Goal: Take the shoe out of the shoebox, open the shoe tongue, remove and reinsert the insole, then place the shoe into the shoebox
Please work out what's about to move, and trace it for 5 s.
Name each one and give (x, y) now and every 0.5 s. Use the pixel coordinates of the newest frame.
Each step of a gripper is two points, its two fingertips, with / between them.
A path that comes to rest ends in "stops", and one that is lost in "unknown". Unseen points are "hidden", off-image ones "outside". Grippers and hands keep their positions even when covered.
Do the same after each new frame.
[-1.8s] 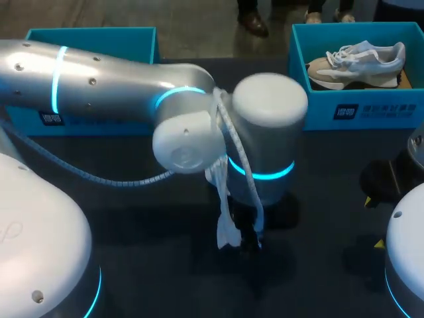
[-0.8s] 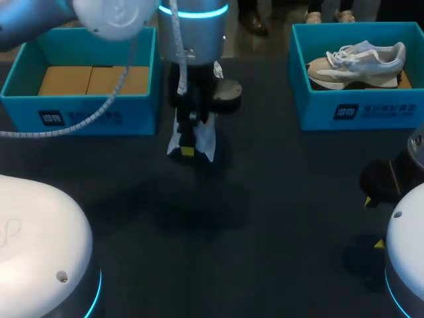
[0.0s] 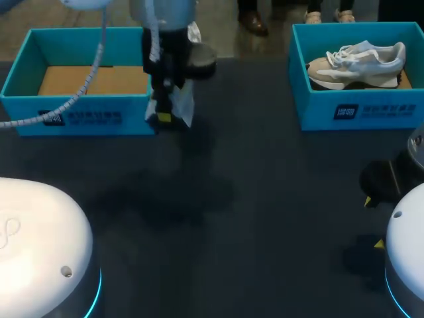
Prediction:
white sneaker with black logo: (174, 77) (138, 51) (114, 48) (94, 43) (75, 32) (68, 19) (59, 10) (65, 12) (66, 15) (66, 21) (66, 28)
robot's left gripper: (166, 116)/(165, 120) (131, 86)/(130, 90) (108, 81)/(107, 84) (86, 73)/(85, 77) (61, 57)/(59, 60) (46, 38)/(44, 40) (42, 31)/(40, 33) (32, 30)/(28, 32) (12, 25)/(7, 26) (8, 25)/(2, 25) (5, 25)/outside

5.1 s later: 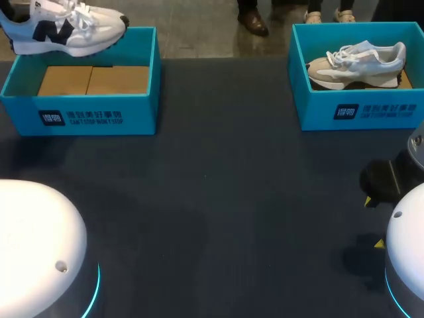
white sneaker with black logo: (66, 29) (72, 40) (78, 51) (85, 62) (89, 71) (86, 76) (83, 82) (85, 87) (87, 91) (88, 93) (89, 95)
robot's left gripper: (5, 25)/(0, 24) (15, 31)/(10, 30) (22, 49)/(17, 48) (32, 59)/(27, 58) (36, 67)/(31, 66) (30, 74)/(25, 73) (28, 81)/(24, 80) (29, 88)/(24, 87) (33, 93)/(28, 92) (36, 98)/(31, 97) (39, 99)/(28, 97)

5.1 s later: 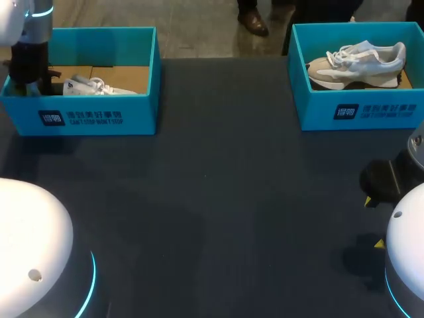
robot's left gripper: (42, 100)/(26, 96) (52, 92)/(25, 87) (48, 76)/(15, 71) (39, 66)/(5, 61) (35, 63)/outside (31, 61)/outside stops
robot's right gripper: (379, 246)/(370, 209) (379, 246)/(370, 209) (379, 246)/(370, 209) (379, 246)/(370, 209) (379, 246)/(370, 209) (379, 246)/(370, 209) (379, 246)/(370, 209) (382, 226)/(370, 189) (386, 183)/(383, 150) (383, 145)/(388, 116) (382, 130)/(392, 103)

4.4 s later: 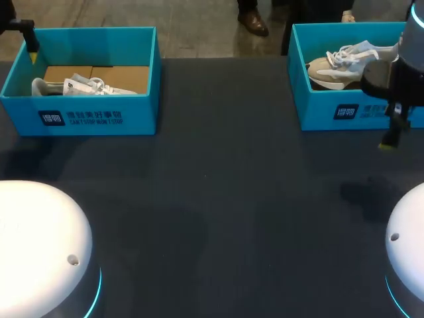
robot's right gripper: (384, 148)/(389, 118) (379, 135)/(387, 107) (394, 95)/(406, 69) (390, 72)/(412, 54) (385, 58)/(410, 50) (392, 54)/(423, 50) (384, 46)/(415, 42) (384, 48)/(415, 44) (387, 52)/(411, 49) (388, 53)/(410, 50) (392, 58)/(411, 55)

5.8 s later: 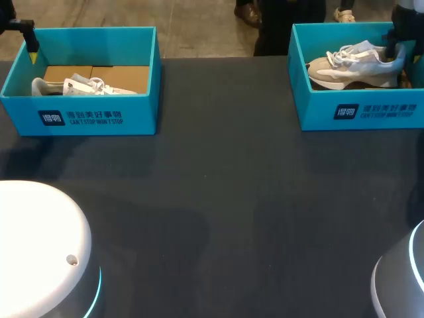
beige and white sneaker: (358, 66) (358, 65) (358, 63) (360, 54) (365, 32) (370, 10) (367, 3) (354, 18) (338, 43) (314, 77) (282, 118)
robot's right gripper: (392, 65)/(412, 63) (392, 69)/(410, 68) (399, 69)/(404, 69) (404, 56)/(409, 56) (417, 31)/(423, 30) (421, 11)/outside outside (414, 32)/(422, 32) (397, 66)/(405, 67) (398, 66)/(407, 67) (356, 106)/(364, 106)

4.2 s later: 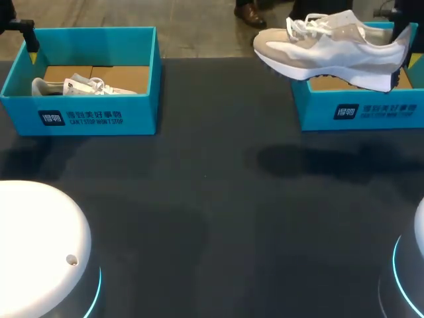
beige and white sneaker: (333, 52) (301, 94) (270, 135) (241, 174) (225, 198) (215, 208) stops
robot's right gripper: (397, 66)/(406, 67) (389, 76)/(397, 77) (343, 130)/(351, 131) (307, 177)/(314, 177) (288, 200)/(295, 200) (277, 207)/(284, 207) (275, 209)/(282, 209) (273, 212)/(284, 212) (260, 202)/(297, 202) (275, 189)/(311, 180) (296, 187)/(319, 168)

